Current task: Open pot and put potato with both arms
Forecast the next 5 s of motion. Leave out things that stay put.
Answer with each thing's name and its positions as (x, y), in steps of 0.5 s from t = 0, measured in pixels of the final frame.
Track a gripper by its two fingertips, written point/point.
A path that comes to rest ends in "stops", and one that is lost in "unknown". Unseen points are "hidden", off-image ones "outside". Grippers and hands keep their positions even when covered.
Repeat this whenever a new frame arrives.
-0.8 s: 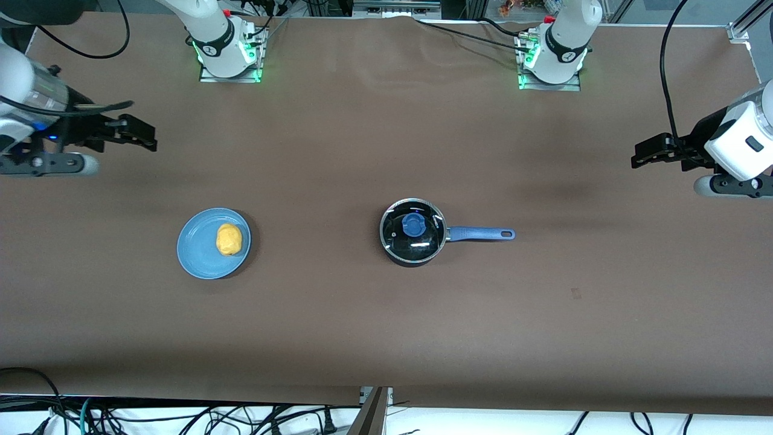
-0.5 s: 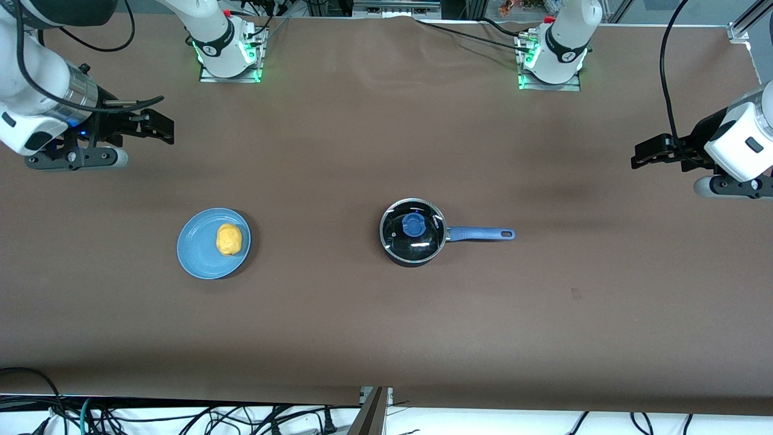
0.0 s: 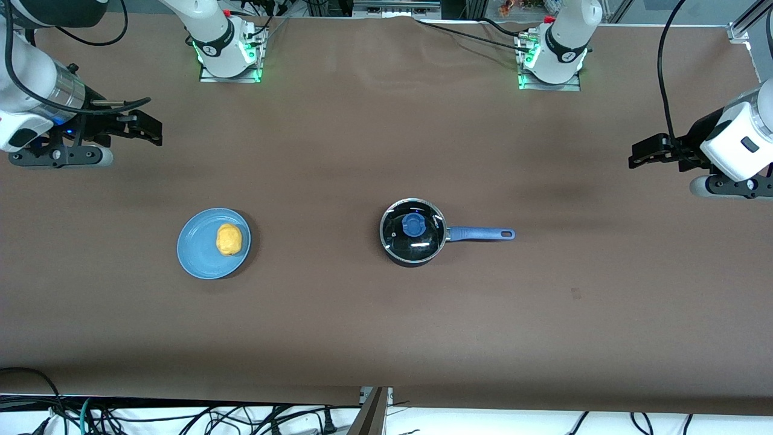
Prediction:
glass lid with blue knob: (413, 231) (413, 231) (413, 231) (413, 231) (413, 231) (413, 231) (418, 232) (428, 235) (437, 237) (518, 248) (614, 253)
robot's left gripper: (632, 163)/(678, 166) (621, 165)/(667, 166) (497, 207)/(537, 204) (426, 237)/(461, 231) (405, 240)/(440, 235) (394, 230)/(429, 227) (397, 228)/(431, 224) (405, 226)/(428, 224) (418, 228)/(440, 225) (505, 248)/(530, 250) (619, 248)/(641, 257)
robot's right gripper: (112, 143)/(158, 142) (104, 156)/(153, 155) (103, 159)/(152, 158) (104, 161)/(153, 159) (105, 161)/(153, 159) (105, 161)/(153, 159) (105, 163)/(153, 161) (114, 165)/(162, 162) (124, 175)/(171, 172) (141, 192)/(183, 190) (171, 218)/(205, 215)

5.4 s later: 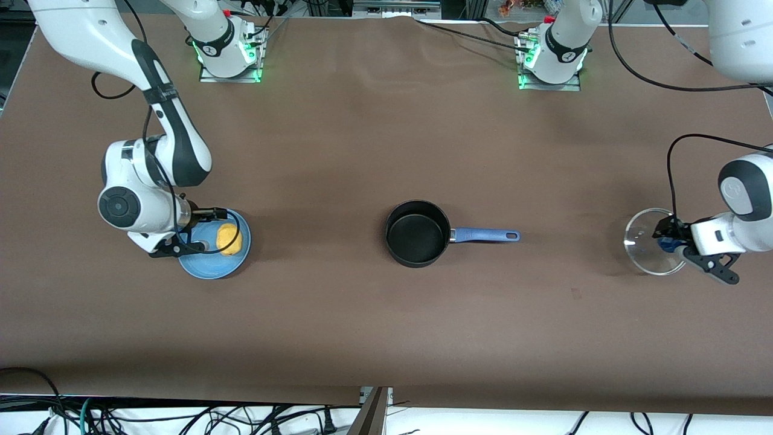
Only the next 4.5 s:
glass lid with blue knob: (656, 242) (673, 236) stops
yellow potato: (228, 239) (228, 239) (228, 241) (240, 244) (342, 232) (426, 232) (412, 224) (403, 224) stops
robot's left gripper: (656, 235)/(676, 247) (675, 230)/(693, 243) (670, 230)/(699, 250) (665, 217)/(704, 230) (647, 171)/(694, 174) (635, 165)/(681, 166) (625, 165)/(671, 167) (625, 168)/(672, 170) stops
robot's right gripper: (188, 220)/(220, 217) (208, 224)/(238, 221) (216, 236)/(240, 234) (223, 238)/(245, 237) (336, 223)/(355, 230) (426, 223)/(440, 235) (418, 219)/(438, 237) (317, 220)/(348, 233) (168, 163)/(210, 165) (91, 134)/(138, 130)

